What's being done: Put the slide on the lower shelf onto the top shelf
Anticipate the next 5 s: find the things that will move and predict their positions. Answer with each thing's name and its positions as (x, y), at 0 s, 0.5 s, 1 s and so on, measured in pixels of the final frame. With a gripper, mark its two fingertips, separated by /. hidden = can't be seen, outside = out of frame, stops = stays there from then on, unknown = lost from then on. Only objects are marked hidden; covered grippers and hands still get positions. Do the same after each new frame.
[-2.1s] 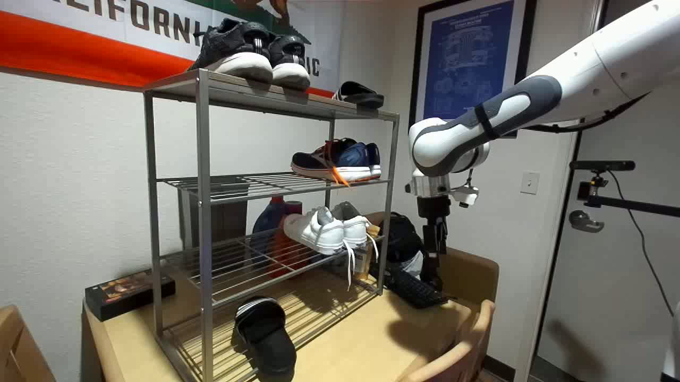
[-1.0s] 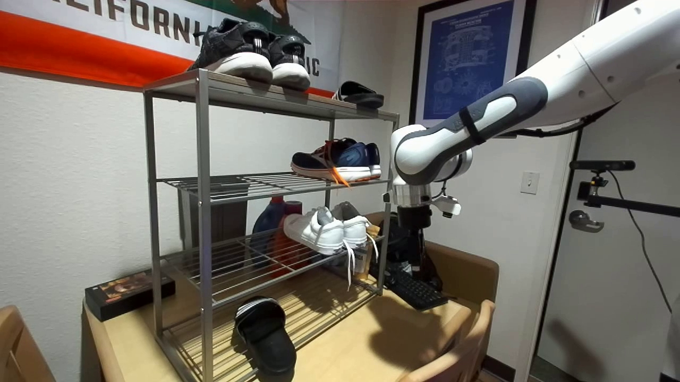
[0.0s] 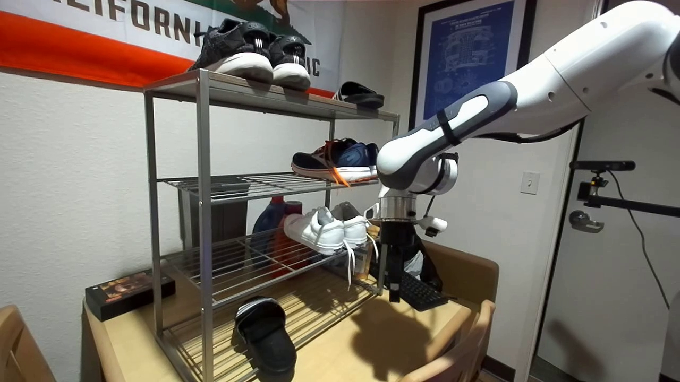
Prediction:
gripper: (395, 294)/(395, 302) (375, 321)/(364, 326) (371, 318)/(355, 330) (370, 324)/(355, 338) (338, 349)/(322, 360) (331, 361)/(314, 370) (323, 360)/(306, 367) (317, 361)/(300, 368) (306, 364)/(288, 370) (303, 369)/(285, 372) (294, 369)/(285, 370)

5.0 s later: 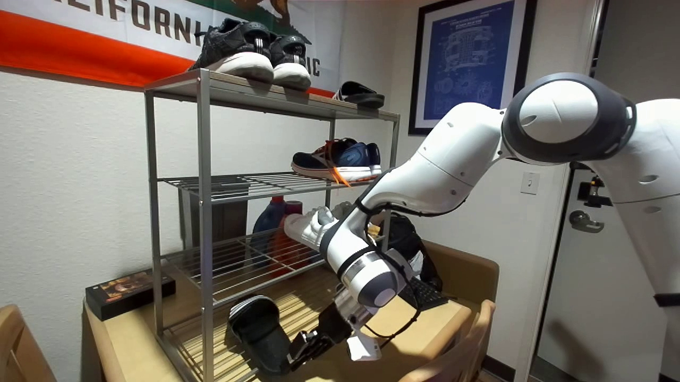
black slide sandal with white stripes: (259, 334) (255, 341) (251, 347) (250, 353) (265, 356) (277, 360) (280, 365) (283, 370) (288, 373) (287, 377) (286, 380)
gripper: (294, 369)/(285, 370) (290, 368)/(285, 369) outside outside (334, 378)/outside outside outside outside outside (365, 377)/outside (358, 381)/outside

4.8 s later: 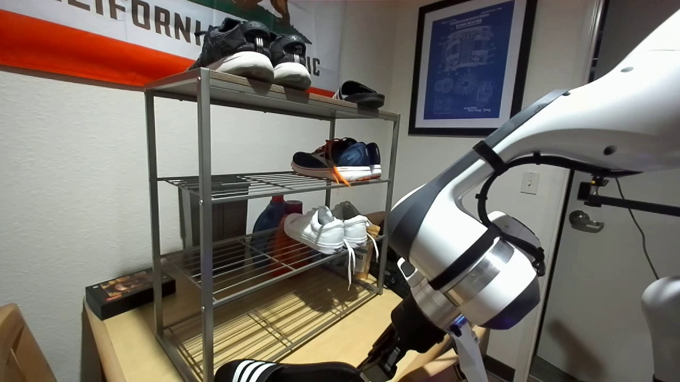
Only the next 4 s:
black slide sandal with white stripes: (287, 379) (285, 381) (285, 381) (290, 380) (303, 379) (308, 376) (305, 369) (341, 377) hidden
gripper: (361, 377)/outside outside outside (348, 376)/outside (344, 354)/(343, 362) (340, 337)/(339, 345) (314, 324)/(316, 330) (310, 298)/(312, 304) (317, 265)/(319, 268)

